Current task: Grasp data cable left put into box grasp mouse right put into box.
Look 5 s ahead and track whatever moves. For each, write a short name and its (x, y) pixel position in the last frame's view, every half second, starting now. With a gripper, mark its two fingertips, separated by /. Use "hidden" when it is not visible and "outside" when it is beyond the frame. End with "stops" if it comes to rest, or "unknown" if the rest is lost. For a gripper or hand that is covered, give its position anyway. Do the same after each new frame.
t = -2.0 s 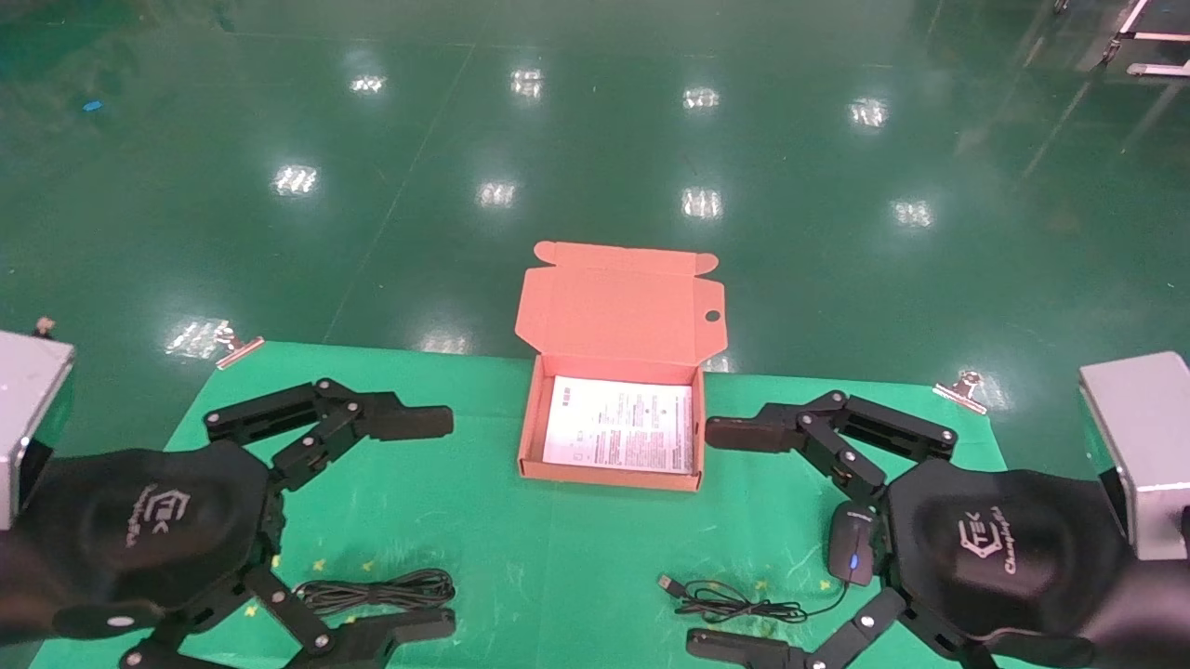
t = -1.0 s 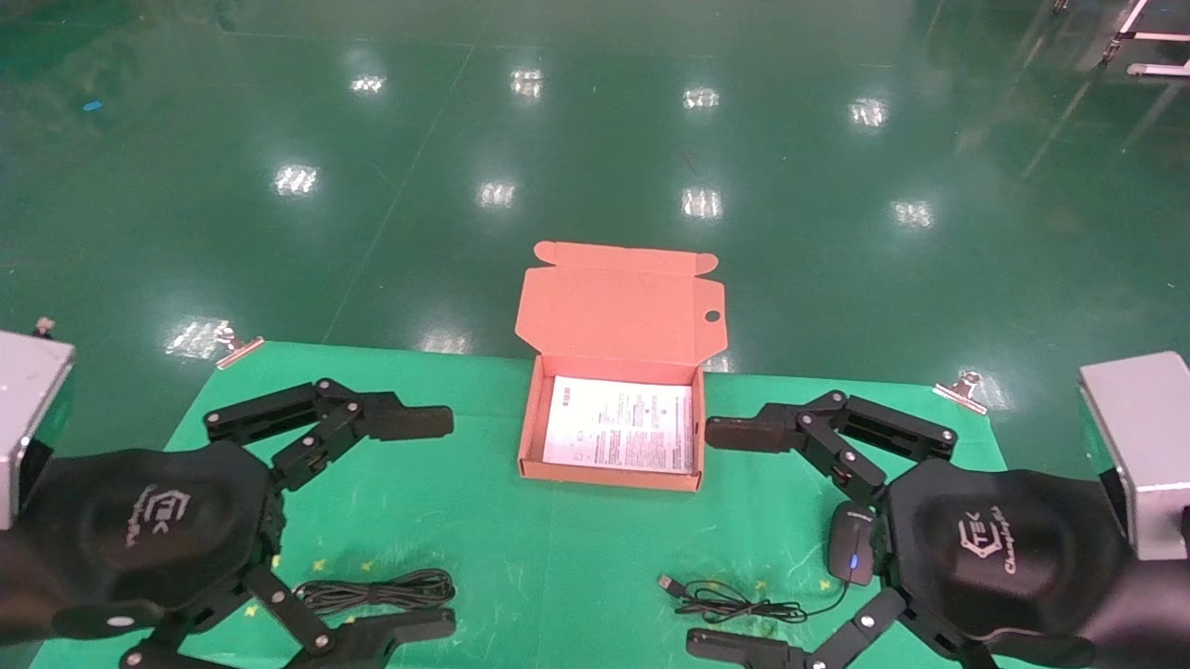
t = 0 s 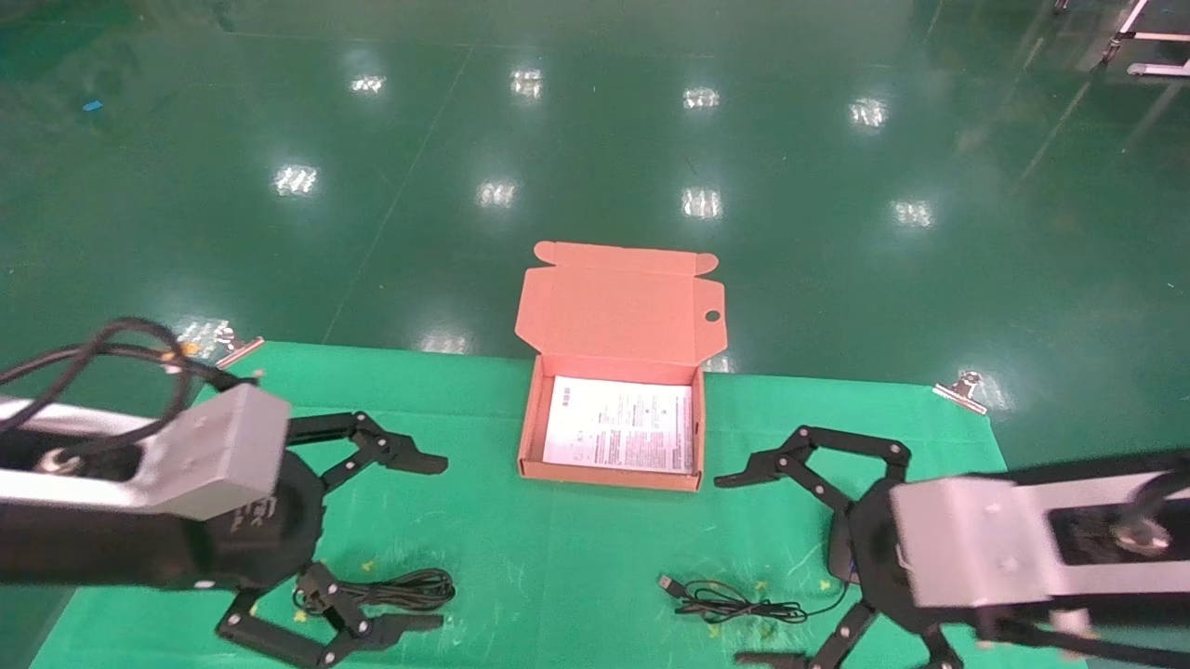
coiled black data cable: (374, 593) (374, 593) (374, 593) (374, 593) (374, 593) (374, 593) (374, 593) (374, 593) (384, 533) (405, 383) (467, 221)
black wired mouse: (852, 543) (852, 543) (852, 543) (852, 543) (852, 543) (852, 543) (852, 543) (852, 543) (834, 497) (791, 382) (699, 249)
robot's left gripper: (421, 617)/(437, 500) (382, 605)/(410, 510) (375, 610)/(400, 527) (379, 634)/(396, 555) (383, 639)/(390, 565) (380, 638)/(383, 567) (383, 631)/(386, 572) (387, 616)/(389, 588) (376, 560)/(377, 552) (408, 375)/(408, 368) (473, 219)/(472, 212)
robot's right gripper: (772, 618)/(737, 505) (821, 596)/(769, 512) (819, 591)/(776, 516) (800, 621)/(770, 545) (779, 632)/(757, 557) (772, 640)/(753, 566) (769, 632)/(753, 571) (762, 615)/(754, 585) (786, 534)/(785, 526) (774, 287)/(775, 282) (670, 121)/(672, 115)

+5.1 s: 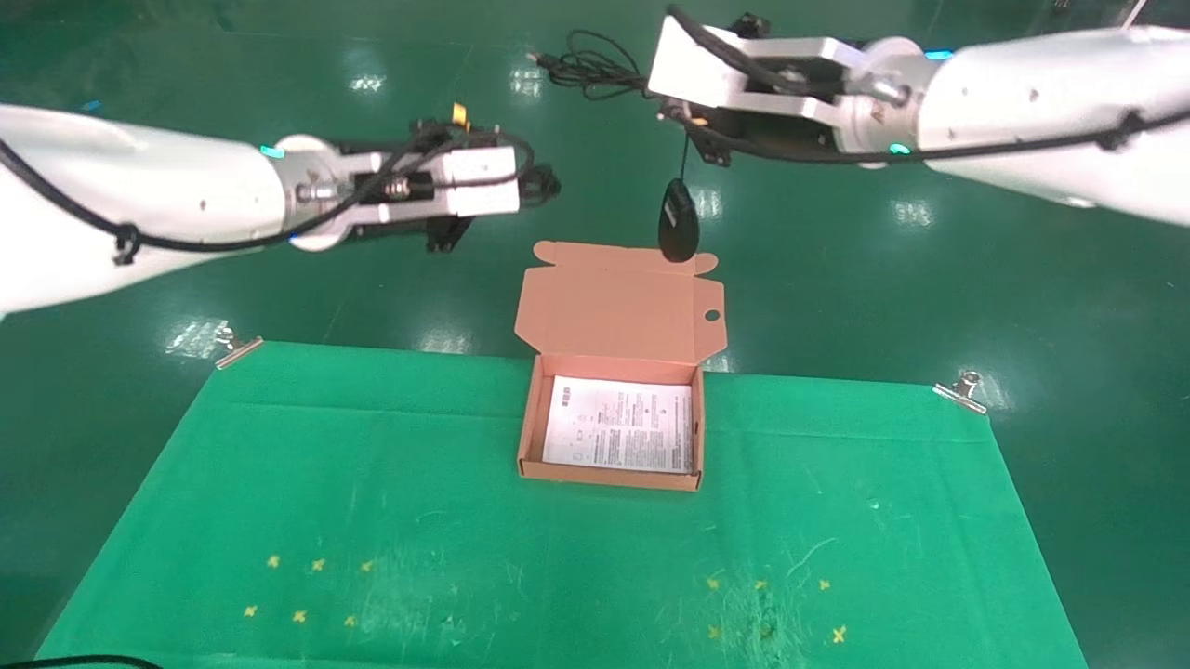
coiled black data cable: (482, 188) (483, 182) (464, 238) (415, 304) (370, 333) (360, 334) (362, 337) (416, 351) (584, 374) (619, 396) (633, 419)
black wired mouse: (679, 221) (681, 229) (662, 299) (638, 347) (607, 394) (591, 423) (580, 447) (589, 450) stops
robot's left gripper: (478, 203)/(478, 195) (479, 206)/(478, 199) (463, 256)/(463, 249) (434, 297)/(435, 291) (372, 339)/(372, 332) (336, 350)/(336, 344) (349, 354)/(349, 347) (482, 365)/(483, 359) (583, 377)/(584, 372) (614, 392)/(614, 386) (618, 395)/(619, 387)
robot's right gripper: (661, 109)/(662, 104) (653, 140)/(654, 134) (639, 199)/(640, 194) (623, 240)/(624, 236) (581, 298)/(582, 293) (569, 367)/(570, 362) (608, 380)/(610, 372) (719, 326)/(728, 298) (817, 319)/(837, 265) (855, 334)/(883, 265) (866, 338)/(897, 264)

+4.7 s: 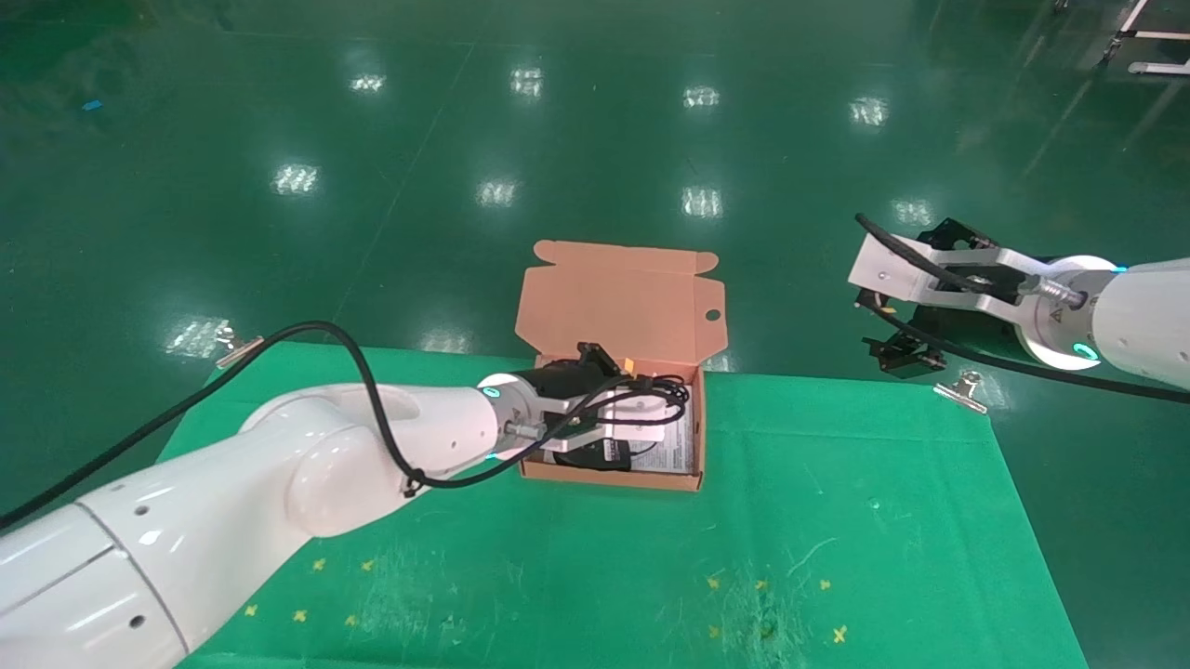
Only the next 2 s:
coiled black data cable: (627, 401) (637, 431) stops
robot's left gripper: (618, 395)/(619, 389) (612, 376)/(613, 363) (583, 349)/(579, 303) (566, 433)/(548, 369) (565, 477)/(537, 406)
robot's right gripper: (862, 337)/(892, 265) (865, 322)/(896, 247) (855, 313)/(885, 236) (796, 433)/(824, 361) (734, 519)/(759, 441)

